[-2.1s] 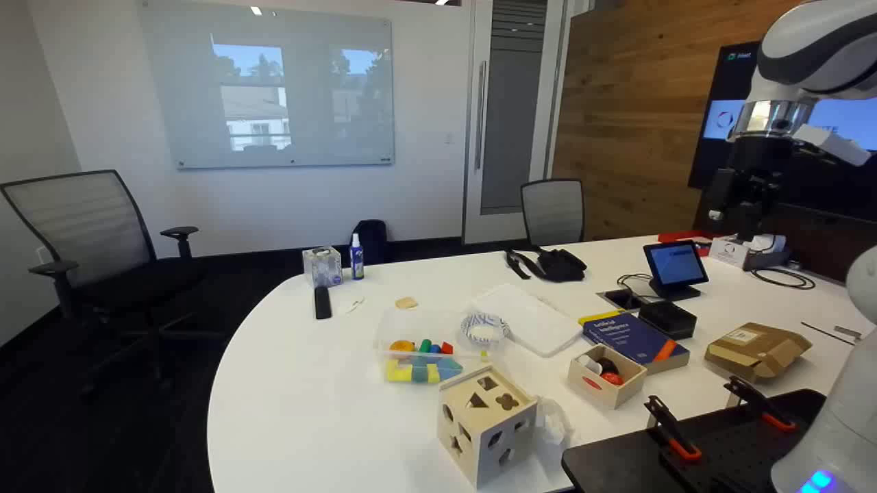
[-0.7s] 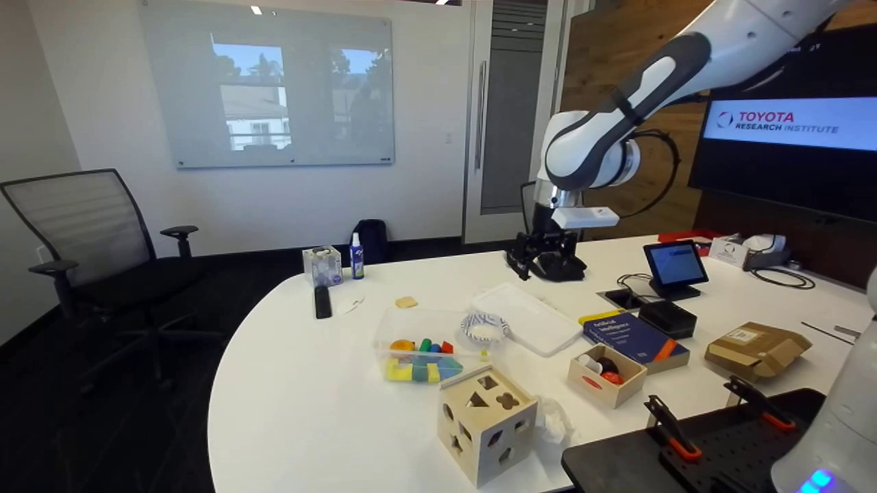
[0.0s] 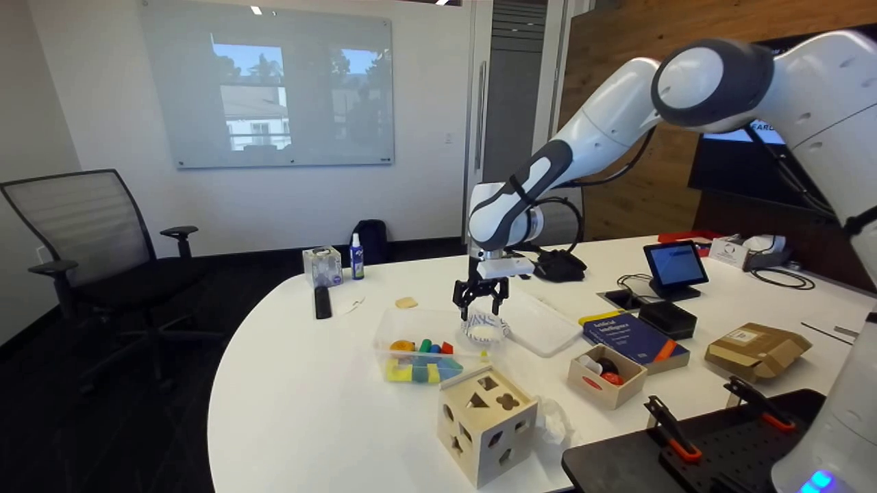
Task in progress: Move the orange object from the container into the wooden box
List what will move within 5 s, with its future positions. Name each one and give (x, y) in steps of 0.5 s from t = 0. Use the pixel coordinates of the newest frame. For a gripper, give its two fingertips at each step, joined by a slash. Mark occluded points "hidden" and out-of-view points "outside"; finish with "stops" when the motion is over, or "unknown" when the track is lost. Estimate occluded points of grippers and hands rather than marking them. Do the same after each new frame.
red-orange block: (447, 349) (447, 349) (447, 349) (449, 348) (445, 345) (461, 330) (484, 312) (508, 294) (554, 309) (607, 333) (645, 355)
gripper: (492, 313)/(465, 318) (472, 333)/(445, 339) (460, 336)/(434, 343) (454, 345)/(443, 348) (452, 343)/(442, 346) (449, 308)/(438, 310) (480, 273)/(469, 274) (512, 285)/(501, 286) (556, 305)/(543, 306) (617, 331)/(603, 332) (661, 358)/(645, 358)

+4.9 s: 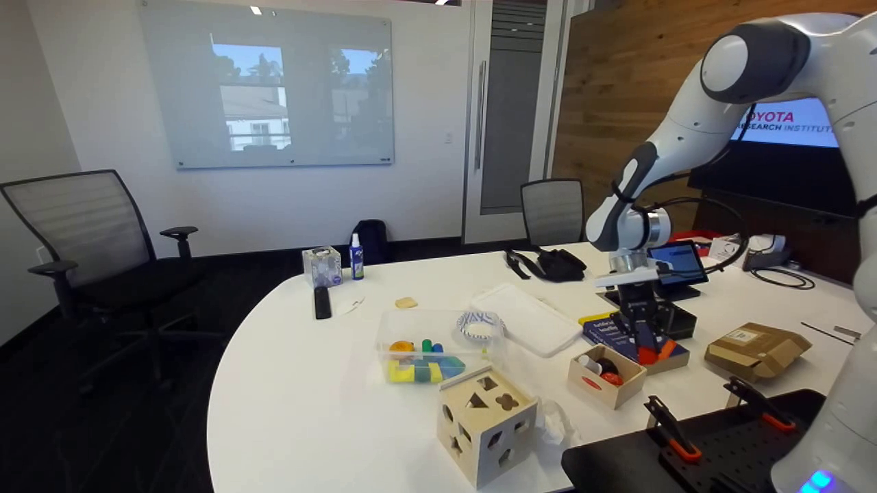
red-orange block: (647, 355) (639, 356) (634, 363) (629, 371) stops
blue block: (437, 349) (437, 349) (437, 349) (437, 349) (437, 349) (437, 349) (437, 349) (437, 349) (439, 349) (442, 348) (460, 335)
gripper: (657, 353)/(641, 353) (650, 355)/(635, 353) (636, 348)/(616, 344) (608, 339)/(571, 333) (519, 312)/(487, 310) (476, 319)/(446, 320) (462, 334)/(434, 338) (458, 340)/(431, 345) (455, 354)/(439, 357) (450, 352)/(440, 355) (447, 328)/(437, 330)

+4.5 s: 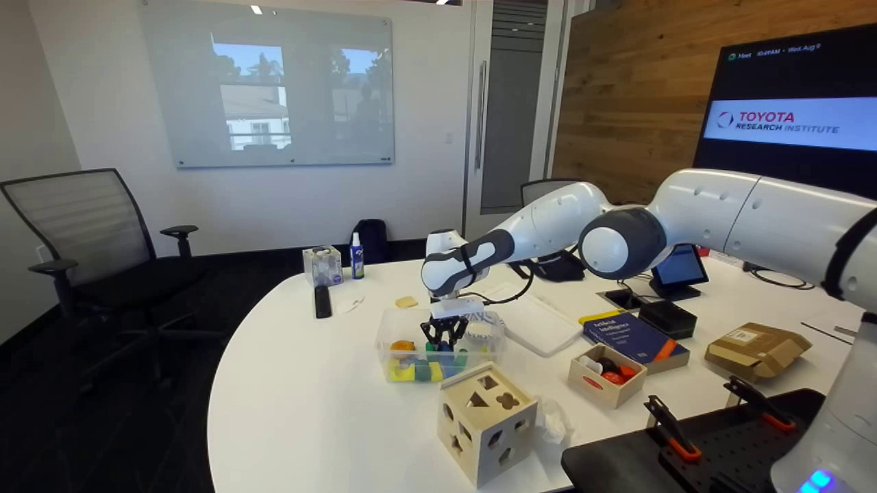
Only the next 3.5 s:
blue block: (443, 348) (462, 334) (481, 321) (503, 309) (563, 328) (623, 347) (626, 350) (622, 371)
gripper: (450, 352)/(439, 354) (447, 325)/(437, 327) (467, 302)/(456, 303) (507, 311)/(495, 311) (561, 326)/(549, 325) (633, 347)/(620, 347) (638, 353)/(624, 352) (627, 351)/(604, 347)

